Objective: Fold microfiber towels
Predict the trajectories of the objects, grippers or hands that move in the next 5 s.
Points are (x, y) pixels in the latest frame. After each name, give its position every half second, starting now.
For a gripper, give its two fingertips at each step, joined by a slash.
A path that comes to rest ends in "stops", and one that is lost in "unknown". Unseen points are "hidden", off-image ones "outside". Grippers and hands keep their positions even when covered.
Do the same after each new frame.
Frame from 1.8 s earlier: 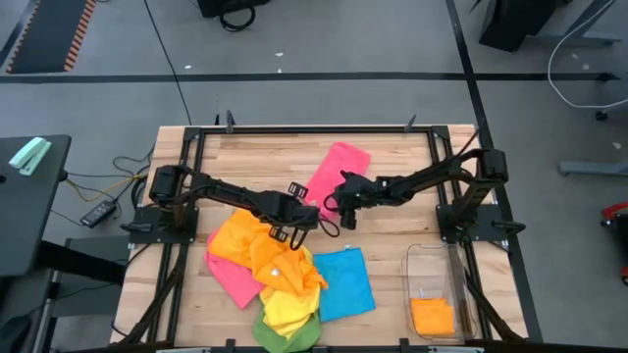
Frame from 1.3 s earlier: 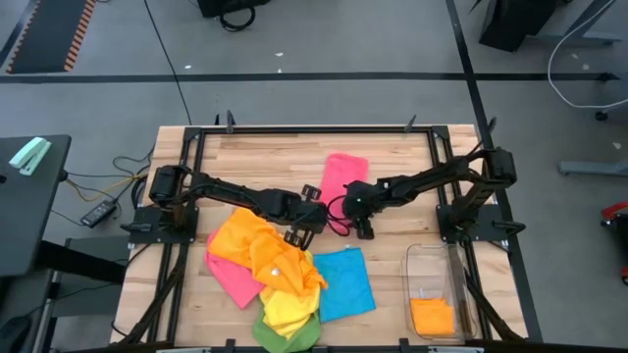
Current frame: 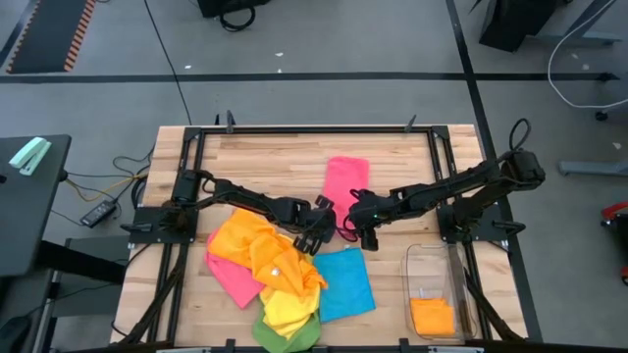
robot's left gripper: (326, 222)/(322, 228) (319, 239)/(319, 239) (320, 230)/(320, 230) (318, 228)/(318, 229) (316, 227)/(316, 227) (317, 227)/(317, 227) (315, 229)/(315, 230) (314, 229)/(314, 230) (313, 231)/(313, 233) (318, 226)/(317, 228) (319, 210)/(319, 212)
robot's right gripper: (349, 232)/(348, 220) (343, 232)/(342, 220) (347, 244)/(346, 231) (344, 250)/(343, 237) (346, 249)/(344, 236) (342, 252)/(339, 235) (341, 243)/(341, 226) (340, 244)/(339, 233) (341, 246)/(341, 241) (349, 239)/(349, 236) (351, 227)/(351, 225)

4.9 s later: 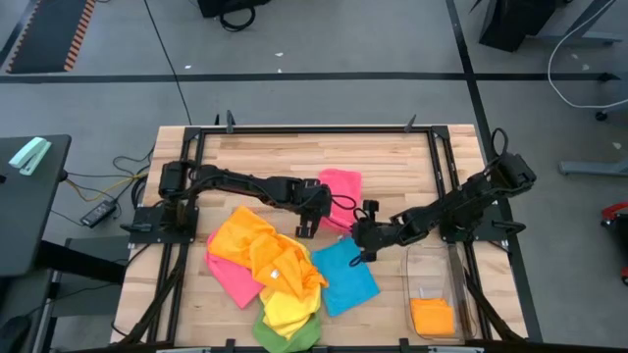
robot's left gripper: (319, 213)/(319, 213) (321, 204)/(321, 205) (321, 201)/(321, 202) (321, 200)/(320, 204) (323, 190)/(322, 200) (327, 197)/(326, 204) (327, 194)/(327, 199) (326, 199)/(325, 204) (324, 202)/(322, 208) (321, 193)/(320, 197) (321, 193)/(321, 197)
robot's right gripper: (350, 229)/(350, 227) (352, 222)/(352, 219) (353, 218)/(353, 216) (354, 217)/(354, 212) (354, 219)/(354, 212) (341, 214)/(342, 207) (348, 206)/(350, 200) (348, 203)/(350, 196) (349, 220)/(348, 208) (353, 184)/(360, 172) (359, 176)/(369, 168)

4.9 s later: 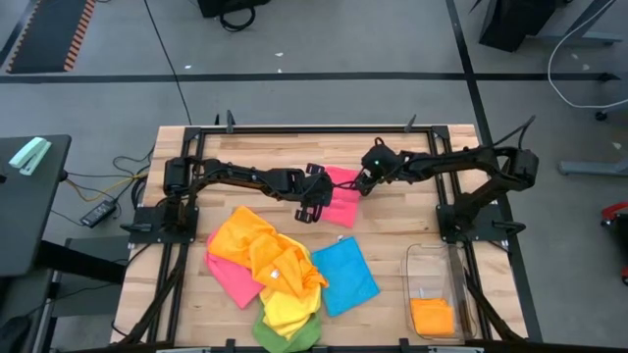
pink microfiber towel: (339, 196) (339, 196) (339, 197) (336, 199) (332, 201) (331, 205) stops
robot's right gripper: (359, 177)/(368, 168) (353, 182)/(362, 174) (352, 180)/(357, 174) (353, 181)/(353, 180) (350, 183)/(350, 182) (346, 196)/(346, 195) (345, 202)/(345, 201) stops

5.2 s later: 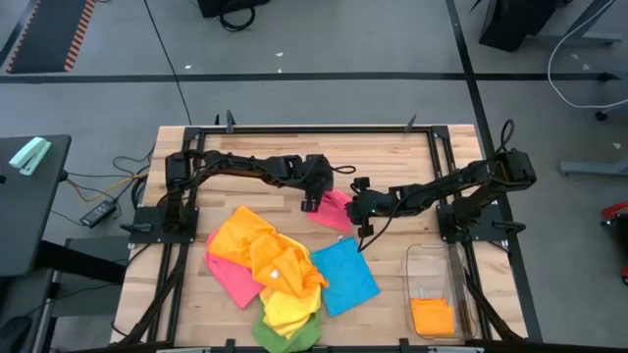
robot's left gripper: (325, 182)/(324, 191) (329, 182)/(329, 183) (326, 188)/(326, 188) (324, 204)/(323, 206) (322, 208)/(322, 209) (317, 211)/(317, 212) (318, 212)/(317, 215) (313, 213)/(312, 218) (314, 210)/(313, 215) (319, 211)/(319, 214) (321, 209)/(317, 217)
robot's right gripper: (344, 206)/(344, 205) (347, 197)/(347, 196) (349, 203)/(349, 202) (347, 219)/(347, 218) (343, 226)/(343, 225) (342, 233)/(342, 232) (344, 238)/(343, 233) (346, 245)/(344, 235) (349, 243)/(347, 232) (349, 228)/(348, 219) (348, 226)/(347, 218)

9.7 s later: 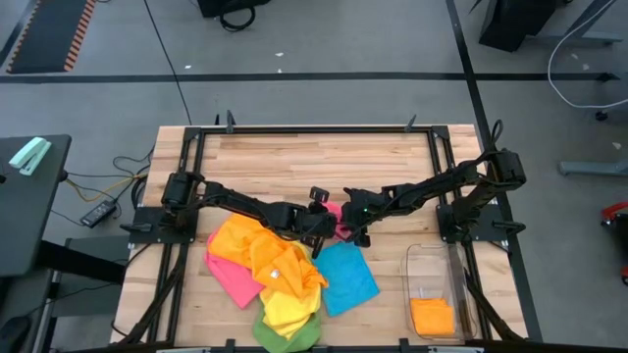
robot's left gripper: (327, 210)/(327, 212) (327, 199)/(327, 202) (328, 208)/(326, 216) (322, 210)/(319, 219) (315, 222)/(314, 229) (317, 213)/(317, 218) (315, 214)/(314, 219) (315, 211)/(315, 215) (324, 209)/(323, 213) (332, 208)/(331, 211) (332, 201)/(330, 207)

